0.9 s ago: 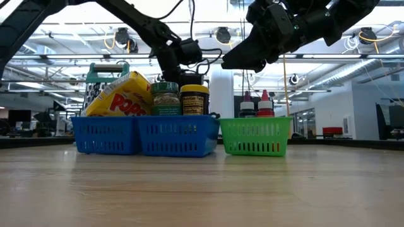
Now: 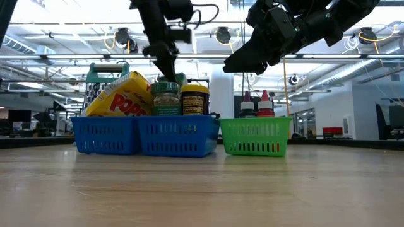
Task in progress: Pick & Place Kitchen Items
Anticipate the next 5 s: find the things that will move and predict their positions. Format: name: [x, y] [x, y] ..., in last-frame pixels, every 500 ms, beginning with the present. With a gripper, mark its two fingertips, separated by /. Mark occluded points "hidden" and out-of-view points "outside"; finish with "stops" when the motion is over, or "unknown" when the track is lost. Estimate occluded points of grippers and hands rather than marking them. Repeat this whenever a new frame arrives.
green Apple Jacks cereal box: [170, 100] [157, 98] [150, 94] [146, 92] [143, 93] [139, 98] [133, 107] [131, 110] stops
yellow Pops cereal box: [119, 108] [112, 106] [102, 102] [95, 99] [89, 99] [85, 98] [87, 101] stops
orange cereal box: hidden hidden hidden [115, 114] [111, 111] [106, 111] [109, 110] stops
blue plastic basket: [114, 135] [108, 135] [101, 135] [100, 135] [99, 135] [96, 135] stops
robot's left gripper: [176, 85]/[176, 85] [159, 81]/[159, 81] [152, 76]/[152, 76] [148, 74]/[148, 74] [147, 75]/[146, 75] [145, 75]/[142, 75] [138, 76]/[134, 75] [134, 75]/[131, 74] [159, 16]/[158, 14] [122, 19]/[122, 17] [107, 47]/[106, 45]
robot's right gripper: [227, 64]/[226, 70] [227, 64]/[226, 70] [227, 64]/[226, 70] [227, 64]/[226, 70] [227, 64]/[226, 70] [227, 64]/[226, 70] [227, 64]/[226, 70] [227, 64]/[226, 70] [251, 34]/[246, 43] [306, 19]/[298, 30] [319, 44]/[311, 53]

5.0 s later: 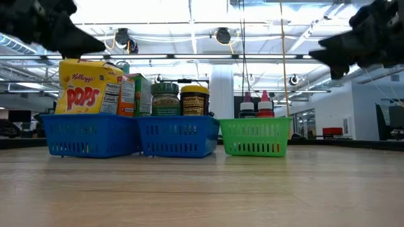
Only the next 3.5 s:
robot's left gripper: [107, 47]/[106, 45] [109, 70]/[108, 68] stops
robot's right gripper: [319, 44]/[311, 53] [320, 58]/[312, 65] [322, 64]/[313, 71] [321, 61]/[313, 68] [324, 44]/[315, 53] stops

